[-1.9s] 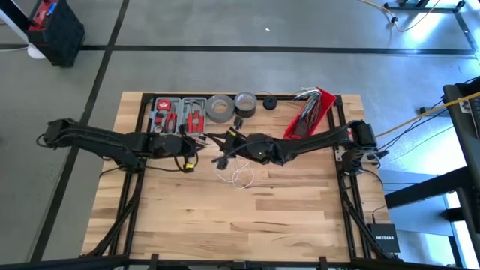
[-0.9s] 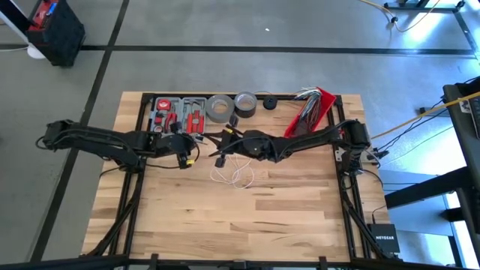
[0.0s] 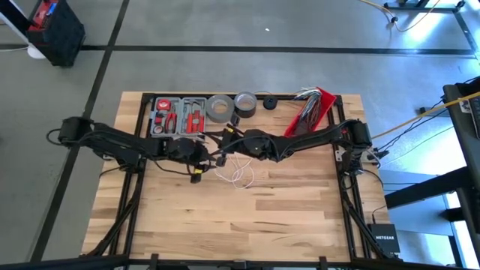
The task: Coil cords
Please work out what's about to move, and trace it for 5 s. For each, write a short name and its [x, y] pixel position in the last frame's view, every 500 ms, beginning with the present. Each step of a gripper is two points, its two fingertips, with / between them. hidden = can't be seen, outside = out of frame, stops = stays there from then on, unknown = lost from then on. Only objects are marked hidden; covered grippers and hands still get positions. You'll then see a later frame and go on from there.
robot's left gripper: [217, 161]/[216, 167] [214, 162]/[214, 163] [200, 144]/[200, 144] [189, 139]/[189, 139] [197, 147]/[197, 147] [212, 156]/[212, 156] [218, 154]/[218, 155] [217, 155]/[217, 155] [217, 155]/[217, 156] [216, 156]/[216, 156] [213, 153]/[213, 153]
robot's right gripper: [205, 133]/[205, 133] [206, 133]/[206, 133] [210, 146]/[210, 146] [219, 142]/[219, 142] [213, 136]/[213, 136] [211, 135]/[211, 135] [207, 134]/[207, 133] [211, 140]/[211, 139] [215, 151]/[215, 151] [223, 164]/[223, 164] [223, 158]/[223, 158]

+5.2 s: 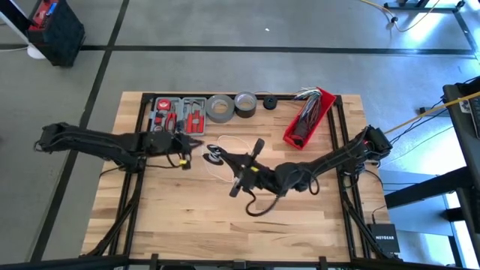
robot's left gripper: [204, 142]/[204, 142] [184, 128]/[184, 128] [176, 126]/[176, 126] [189, 136]/[189, 136] [207, 142]/[207, 142] [216, 151]/[216, 151] [210, 141]/[210, 141] [219, 144]/[219, 144] [219, 153]/[219, 153] stops
robot's right gripper: [220, 154]/[221, 154] [217, 148]/[217, 147] [219, 141]/[219, 140] [215, 131]/[215, 131] [215, 130]/[215, 130] [211, 130]/[211, 130] [211, 134]/[211, 134] [208, 138]/[208, 138] [209, 133]/[209, 133] stops

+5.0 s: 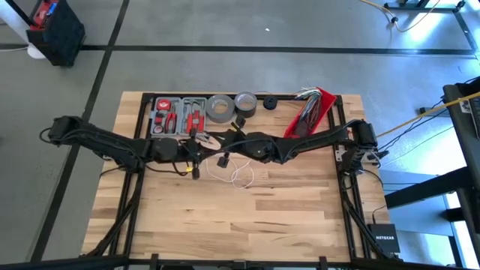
robot's left gripper: [217, 153]/[217, 153] [218, 148]/[218, 148] [215, 150]/[215, 150] [214, 151]/[214, 151] [213, 152]/[213, 152] [209, 145]/[209, 150] [216, 148]/[217, 154] [222, 149]/[222, 153] [211, 139]/[211, 139] [191, 134]/[191, 134] [190, 140]/[190, 140]
robot's right gripper: [209, 133]/[209, 133] [204, 136]/[204, 135] [209, 140]/[209, 139] [217, 143]/[217, 142] [217, 142]/[217, 142] [217, 141]/[217, 141] [216, 143]/[216, 142] [216, 143]/[216, 143] [216, 144]/[216, 144] [218, 142]/[218, 142] [215, 136]/[215, 135]

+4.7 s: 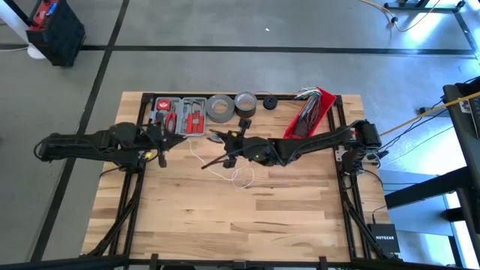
robot's left gripper: [187, 138]/[187, 138] [198, 143]/[198, 143] [213, 152]/[213, 152] [216, 149]/[216, 149] [214, 148]/[214, 148] [213, 148]/[213, 148] [198, 139]/[198, 139] [189, 137]/[189, 137] [190, 139]/[190, 139] [205, 152]/[205, 152] [216, 152]/[216, 152]
robot's right gripper: [218, 136]/[218, 135] [213, 134]/[213, 134] [210, 132]/[210, 132] [206, 134]/[206, 134] [213, 142]/[213, 142] [216, 137]/[217, 137] [217, 145]/[217, 145] [214, 140]/[214, 139] [216, 134]/[216, 134] [213, 133]/[214, 133] [208, 138]/[208, 138]

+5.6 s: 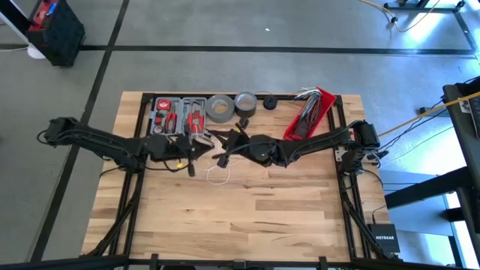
robot's left gripper: [215, 146]/[215, 146] [224, 142]/[224, 142] [222, 148]/[222, 148] [210, 148]/[210, 148] [197, 137]/[197, 137] [183, 128]/[183, 128] [192, 137]/[192, 137] [213, 143]/[213, 143] [216, 141]/[216, 141] [217, 148]/[217, 148] [217, 151]/[217, 151]
robot's right gripper: [211, 131]/[211, 131] [212, 130]/[213, 130] [213, 131]/[213, 131] [217, 143]/[217, 143] [216, 148]/[216, 148] [214, 146]/[214, 145] [214, 132]/[214, 131] stops

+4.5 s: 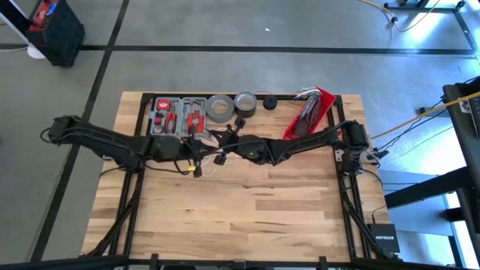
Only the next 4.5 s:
robot's left gripper: [217, 148]/[217, 148] [217, 151]/[217, 151] [214, 149]/[214, 149] [212, 150]/[212, 150] [208, 151]/[208, 151] [206, 148]/[206, 148] [191, 129]/[191, 129] [190, 133]/[190, 133] [207, 143]/[207, 143] [217, 147]/[217, 147]
robot's right gripper: [211, 130]/[211, 130] [213, 130]/[213, 130] [219, 137]/[220, 137] [222, 140]/[222, 140] [226, 142]/[226, 142] [225, 145]/[225, 144] [224, 143]/[224, 143] [221, 133]/[221, 132] [212, 128]/[213, 127] [209, 128]/[209, 127]

